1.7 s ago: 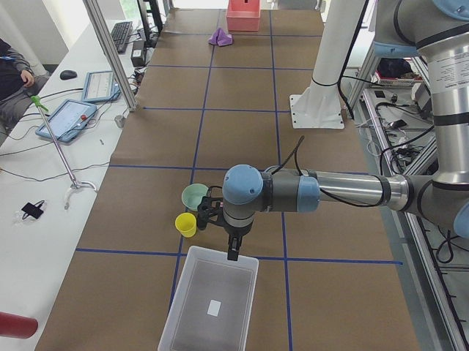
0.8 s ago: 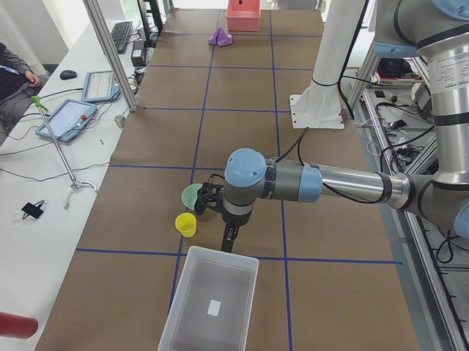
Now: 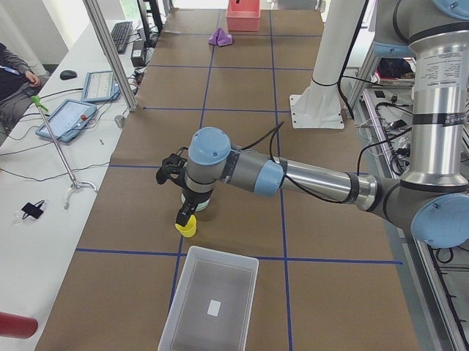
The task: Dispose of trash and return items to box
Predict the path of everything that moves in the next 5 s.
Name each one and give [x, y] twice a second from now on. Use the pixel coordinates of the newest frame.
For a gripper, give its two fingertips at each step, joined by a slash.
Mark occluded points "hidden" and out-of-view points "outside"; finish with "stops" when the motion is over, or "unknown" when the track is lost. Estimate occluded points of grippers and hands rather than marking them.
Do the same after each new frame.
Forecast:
yellow cup: [186, 224] [186, 224] [186, 224] [186, 224] [184, 221] [179, 210] [189, 234] [205, 272] [207, 285] [208, 283] [209, 279]
robot's left gripper: [184, 222]/[198, 199] [166, 215]/[183, 197] [161, 236]/[177, 217] [169, 235]/[183, 219] [177, 227]/[179, 225] [170, 215]/[171, 214] [172, 223]/[172, 222] [193, 275]/[194, 274] [195, 292]/[196, 291] [200, 282]/[200, 281] [202, 278]/[203, 276]
robot's right gripper: [237, 7]/[233, 1] [229, 17]/[227, 10] [228, 22]/[227, 15] stops

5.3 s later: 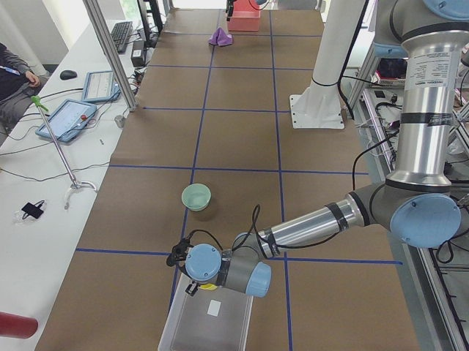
robot's left gripper: [198, 282]/[207, 269] [184, 256]/[194, 237] [179, 222]/[184, 204] [188, 207]/[191, 191] [191, 203]/[192, 199] [192, 197]/[194, 193] [184, 210]/[188, 200] [184, 214]/[189, 204] [188, 212]/[191, 204] [188, 203]/[188, 203] [170, 220]/[170, 220]

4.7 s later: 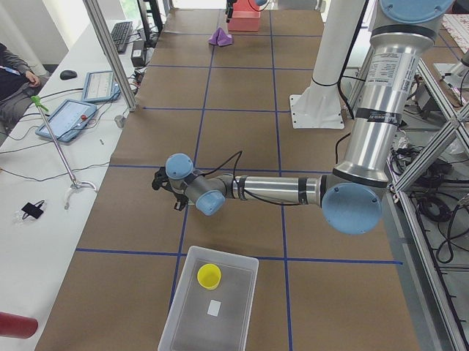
pale green bowl: hidden hidden hidden [196, 306] [202, 321] [201, 326] [200, 330] stops
robot's left gripper: [181, 206]/[182, 205] [164, 237]/[164, 236] [164, 280]/[164, 280] [182, 321]/[182, 320] [189, 332]/[189, 331] [188, 336]/[188, 335] [192, 337]/[192, 336] [191, 335]/[193, 332] [172, 330]/[187, 307] [158, 299]/[171, 270] [185, 275]/[193, 247]

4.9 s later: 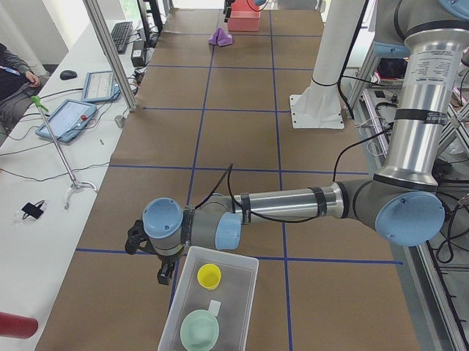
purple cloth: [221, 37] [221, 37] [221, 37] [221, 37] [221, 37] [221, 37] [218, 35] [216, 26] [219, 13] [225, 4] [238, 4]
robot's left gripper: [176, 276]/[185, 248] [206, 261]/[212, 234] [209, 259]/[216, 232] [208, 256]/[216, 229] stops
robot's right gripper: [226, 25]/[225, 17] [225, 25]/[224, 17] [223, 29]/[223, 22] [222, 35]/[221, 27] [220, 34]/[220, 28] [219, 33]/[219, 31] [217, 30]/[217, 30] [215, 19]/[215, 19] [217, 1]/[217, 1] outside outside

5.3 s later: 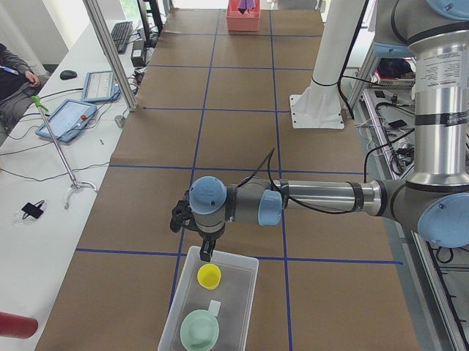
purple cloth: [246, 4] [247, 7] [247, 11] stops
robot's left gripper: [209, 255]/[216, 229] [209, 255]/[216, 229] [209, 256]/[217, 230] [217, 261]/[223, 234] [225, 261]/[231, 234] [228, 262]/[234, 236] [229, 263]/[235, 237] stops
robot's right gripper: outside outside [245, 2]/outside [238, 2]/outside [238, 8]/[237, 1] [246, 11]/[244, 4] [247, 12]/[245, 6] [245, 11]/[244, 5] [242, 6]/outside stops

